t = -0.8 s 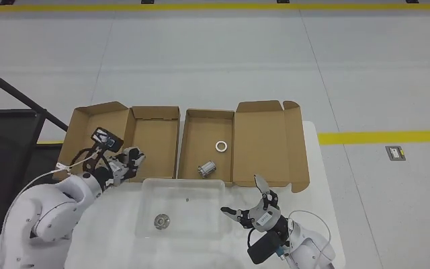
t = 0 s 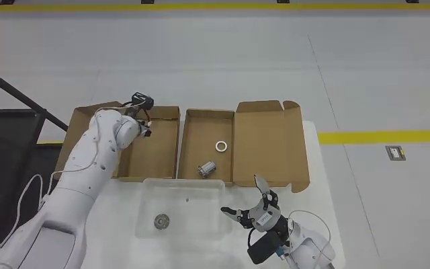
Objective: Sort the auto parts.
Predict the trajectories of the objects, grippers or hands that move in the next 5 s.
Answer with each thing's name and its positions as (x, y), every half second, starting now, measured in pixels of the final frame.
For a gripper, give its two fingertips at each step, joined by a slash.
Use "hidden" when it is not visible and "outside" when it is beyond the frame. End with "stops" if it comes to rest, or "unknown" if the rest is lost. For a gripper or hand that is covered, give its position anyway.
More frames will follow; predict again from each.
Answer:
small metal elbow fitting: (148, 126) (152, 136) (156, 145) (160, 155) (162, 159) stops
robot's left gripper: (146, 129)/(148, 130) (150, 137)/(152, 138) (151, 144)/(153, 145) (141, 136)/(164, 152) (150, 136)/(169, 157) (155, 178)/(165, 221) (159, 186)/(164, 231) (162, 193)/(165, 235) (162, 208)/(162, 231) (161, 214)/(160, 235) (161, 207)/(161, 239)

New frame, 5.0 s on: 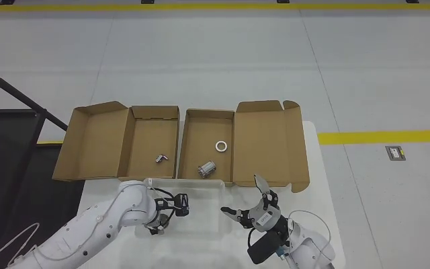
round metal flange: (162, 221) (162, 221) (162, 221) (164, 219) (161, 209) (152, 187) (143, 165) (140, 152) (142, 144) (144, 146) (145, 148)
robot's left gripper: (161, 207)/(161, 239) (162, 210)/(162, 234) (162, 213)/(162, 232) (162, 219)/(163, 225) (174, 210)/(174, 217) (149, 167)/(152, 173) (141, 159)/(145, 164) (138, 146)/(142, 150) (139, 140)/(143, 142) (143, 145)/(147, 147) (137, 138)/(155, 150)

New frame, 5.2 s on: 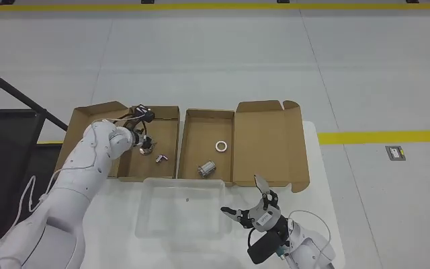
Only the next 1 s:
robot's left gripper: (140, 133)/(159, 146) (157, 129)/(168, 145) (151, 138)/(167, 174)

